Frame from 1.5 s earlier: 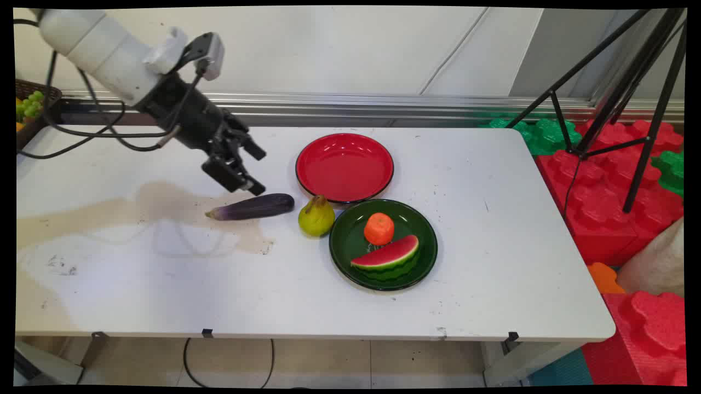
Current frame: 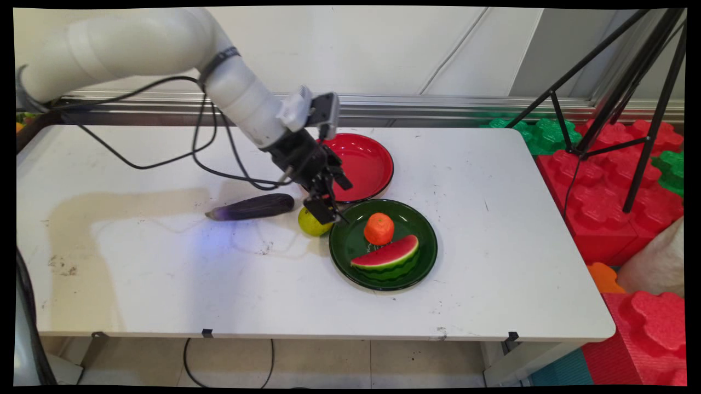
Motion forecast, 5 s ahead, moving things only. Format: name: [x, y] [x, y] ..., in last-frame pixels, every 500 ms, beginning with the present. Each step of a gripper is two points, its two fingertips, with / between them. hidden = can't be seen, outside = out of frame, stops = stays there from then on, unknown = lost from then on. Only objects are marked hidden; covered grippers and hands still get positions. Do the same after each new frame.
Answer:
orange fruit: [379, 229] [379, 229] [379, 229] [379, 229] [379, 229] [381, 229] [381, 226] [375, 214] [362, 200] [338, 192] [307, 188]
black robot gripper: [341, 222]/[349, 187] [361, 233]/[367, 197] [369, 242]/[375, 206] [371, 248]/[380, 213] [372, 248]/[382, 214] [374, 247]/[384, 216] [378, 242]/[384, 215] [374, 230]/[378, 203] [360, 217]/[366, 190] [336, 210]/[341, 182] [306, 205]/[310, 177]

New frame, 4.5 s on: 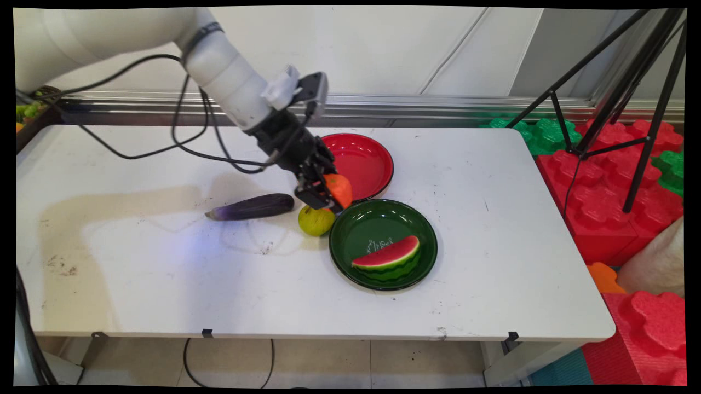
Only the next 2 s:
orange fruit: [336, 192] [304, 187] [268, 192] [248, 205] [242, 220]
black robot gripper: [334, 209]/[340, 182] [304, 205]/[308, 177] [269, 210]/[271, 181] [250, 222]/[252, 194] [244, 238]/[245, 209]

